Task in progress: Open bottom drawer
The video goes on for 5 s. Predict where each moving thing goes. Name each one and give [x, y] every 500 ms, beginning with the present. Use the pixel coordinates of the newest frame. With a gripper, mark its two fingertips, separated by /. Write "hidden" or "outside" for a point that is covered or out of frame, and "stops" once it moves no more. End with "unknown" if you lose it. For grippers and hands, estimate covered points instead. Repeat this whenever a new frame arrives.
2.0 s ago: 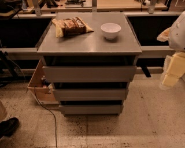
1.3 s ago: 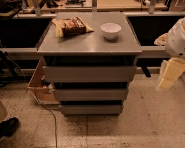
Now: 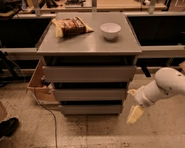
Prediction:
robot gripper with yellow fingers: [128, 92]/[128, 123] [128, 94]/[127, 125] [125, 98]/[124, 128] [117, 103]/[114, 131] [110, 108]/[108, 133] [106, 112]/[103, 135] [103, 114]/[100, 136] [104, 110]/[98, 132] [105, 105]/[97, 126] [107, 102]/[97, 122] [107, 101]/[96, 119]

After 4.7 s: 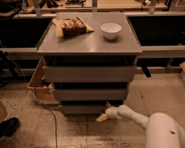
grey drawer: [91, 109] [91, 109] [91, 109] [91, 109] [91, 110] [91, 111] [91, 112] [91, 113] [91, 114] [91, 115] [91, 116]
robot gripper with yellow fingers: [107, 102]/[97, 120] [107, 101]/[96, 118] [107, 102]/[97, 117] [106, 103]/[97, 117] [105, 103]/[98, 117] [104, 108]/[99, 118] [103, 112]/[101, 118] [103, 115]/[102, 119] [105, 117]/[104, 129] [107, 124]/[106, 138] [107, 134]/[108, 137]

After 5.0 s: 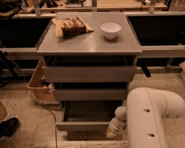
grey drawer: [91, 116] [91, 116] [91, 116] [91, 116] [91, 116] [91, 116] [91, 116] [91, 116] [91, 116] [91, 118] [92, 120]
robot gripper with yellow fingers: [107, 134]/[108, 137] [110, 125]/[111, 135] [112, 121]/[112, 127] [112, 118]/[112, 120] [109, 117]/[110, 119] [107, 116]/[107, 118] [105, 116]/[105, 117] [103, 117]/[104, 118] [103, 119]/[103, 120] [103, 121]/[104, 122] [104, 126]/[104, 128]

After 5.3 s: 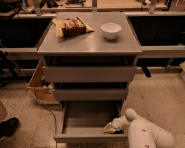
grey drawer: [92, 122] [92, 124] [92, 124] [92, 125] [92, 125] [92, 126] [92, 126] stops
robot gripper with yellow fingers: [104, 130]/[104, 132] [104, 132]/[104, 134] [102, 135]/[103, 137] [100, 138]/[100, 140] [99, 139]/[99, 141] [99, 140]/[99, 143] [101, 141]/[102, 143] [103, 143]/[103, 145] [105, 144]/[106, 146] [108, 139]/[110, 141] [110, 133]/[111, 135]

